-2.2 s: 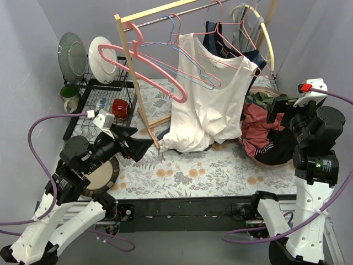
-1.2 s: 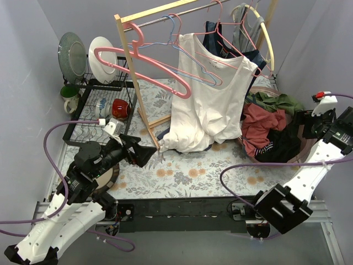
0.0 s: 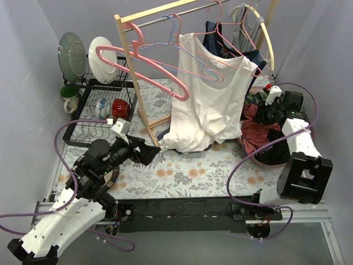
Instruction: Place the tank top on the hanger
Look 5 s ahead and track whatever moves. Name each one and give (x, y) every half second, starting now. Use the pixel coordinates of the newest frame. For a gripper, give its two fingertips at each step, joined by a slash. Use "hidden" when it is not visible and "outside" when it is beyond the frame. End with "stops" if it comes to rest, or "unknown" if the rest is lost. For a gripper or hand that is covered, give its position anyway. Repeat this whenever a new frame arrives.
red tank top with dark trim: (260, 127) (272, 121) (285, 112) (262, 117) (246, 131) (239, 136) (231, 160) stops
white tank top: (207, 97) (207, 97) (207, 97) (207, 97) (207, 97) (207, 97) (207, 97) (207, 97) (207, 97) (209, 94) (212, 85)
robot's left gripper: (145, 140)/(160, 147) (142, 140)/(157, 148) (138, 136)/(153, 144) (143, 138)/(158, 146) (145, 144)/(159, 150) (147, 145)/(161, 151) (154, 146)/(167, 153) (164, 150)/(174, 158) (174, 160)/(184, 162) (184, 140)/(185, 140) (194, 120)/(195, 120)
robot's right gripper: (254, 118)/(257, 118) (299, 106)/(299, 106) (325, 64)/(325, 64) (293, 68)/(293, 68) (269, 81)/(269, 81) (270, 76)/(282, 70) (276, 72)/(301, 60) (277, 64)/(278, 55) (236, 118)/(243, 97) (231, 135)/(240, 120) (231, 144)/(242, 129)

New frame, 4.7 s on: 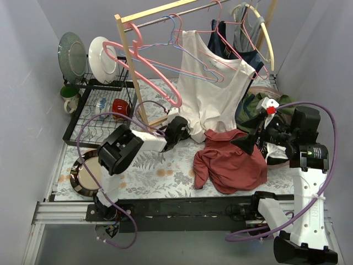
red tank top with dark trim: (231, 161) (230, 160) (230, 160) (230, 160) (229, 160) (209, 157) (199, 161) stops
robot's left gripper: (187, 131)/(188, 130) (195, 119)/(197, 118) (184, 129)/(197, 127) (190, 153)/(203, 157) (193, 159)/(204, 162) (185, 152)/(186, 153) (182, 152)/(182, 153) (159, 147)/(174, 147) (151, 159)/(165, 159) (148, 176)/(162, 168) (156, 182)/(165, 176)
robot's right gripper: (231, 139)/(240, 123) (232, 146)/(243, 131) (235, 151)/(247, 135) (241, 149)/(252, 136) (241, 146)/(242, 145) (235, 134)/(235, 134) (229, 128)/(229, 128) (211, 152)/(212, 141) (192, 186)/(186, 177) (179, 177)/(179, 177) (206, 143)/(206, 143)

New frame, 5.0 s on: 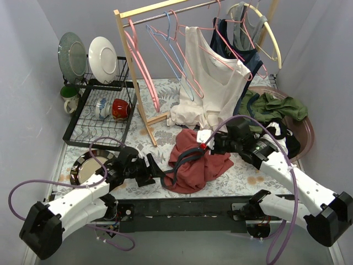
red tank top with dark trim: (197, 162) (201, 160) (201, 160) (199, 146) (195, 143) (197, 156) (201, 162) stops
robot's left gripper: (155, 181)/(165, 175) (162, 180)/(172, 175) (170, 178)/(171, 178) (162, 131)/(163, 130) (142, 115)/(143, 115) (169, 165)/(170, 165) (164, 161)/(175, 160) (147, 157)/(163, 155) (144, 163)/(160, 157) (141, 163)/(157, 157) (140, 163)/(156, 157)
robot's right gripper: (204, 145)/(204, 145) (221, 139)/(221, 139) (220, 144)/(220, 144) (227, 115)/(227, 115) (235, 94)/(235, 94) (237, 136)/(237, 136) (238, 133)/(241, 128) (219, 134)/(224, 124) (192, 103)/(199, 90) (165, 81)/(179, 72) (170, 76)/(183, 70)

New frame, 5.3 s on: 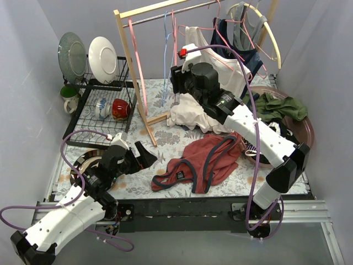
thin pink wire hanger: (175, 60) (178, 57) (178, 55) (180, 50) (182, 46) (183, 42) (187, 44) (205, 57) (219, 100) (210, 142) (197, 164)
robot's left gripper: (140, 163)/(156, 157) (140, 163)/(156, 157) (141, 163)/(156, 157) (141, 163)/(156, 157) (141, 163)/(157, 158) (141, 164)/(157, 158) (143, 164)/(158, 158) (144, 164)/(160, 158) (146, 169)/(163, 164) (148, 179)/(160, 176) (153, 181)/(154, 181)
robot's right gripper: (171, 78)/(183, 74) (186, 73)/(188, 72) (188, 72)/(188, 72) (190, 65)/(190, 65) (194, 64)/(194, 64) (197, 62)/(197, 62) (201, 63)/(201, 63) (224, 78)/(224, 78) (247, 121)/(247, 121) (237, 152)/(237, 152) (230, 164)/(230, 164)

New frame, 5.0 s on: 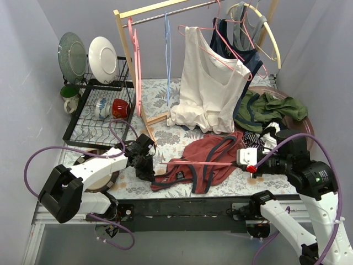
thin pink wire hanger: (197, 163) (196, 174) (189, 173) (182, 167) (181, 160) (181, 158) (182, 156) (182, 156) (183, 151) (183, 145) (182, 140)
robot's left gripper: (153, 181)/(154, 181) (153, 179)/(154, 179) (160, 172)/(161, 172) (163, 162)/(164, 162) (154, 150)/(162, 149) (135, 139)/(154, 144) (151, 149)/(158, 173) (160, 160)/(161, 172) (163, 164)/(163, 166) (164, 163)/(164, 164) (165, 161)/(166, 162)
robot's right gripper: (230, 163)/(230, 163) (228, 171)/(228, 171) (220, 170)/(220, 170) (211, 162)/(211, 162) (209, 158)/(209, 158) (213, 153)/(213, 153) (213, 151)/(213, 151) (213, 151)/(213, 151) (213, 151)/(213, 142) (222, 148)/(227, 127) (206, 195)/(197, 181)

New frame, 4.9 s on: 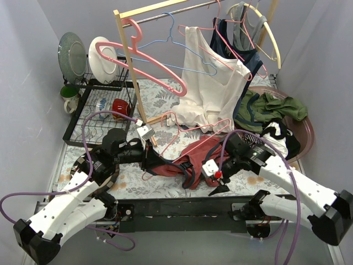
red tank top with dark trim: (200, 162) (200, 162) (201, 161) (203, 160) (204, 159) (204, 158) (204, 157) (205, 157) (206, 157) (205, 157) (201, 160)
thin pink wire hanger: (183, 140) (182, 140) (182, 141) (183, 141) (185, 141) (185, 141) (185, 141) (186, 143) (187, 146) (188, 148) (186, 149)
robot's right gripper: (208, 194)/(199, 179) (197, 193)/(187, 181) (197, 186)/(197, 186) (233, 148)/(233, 148) (243, 129)/(243, 129) (243, 126)/(243, 126) (243, 126)/(243, 126) (242, 122)/(242, 122) (241, 120)/(241, 120) (220, 124)/(220, 124) (222, 140)/(222, 121)

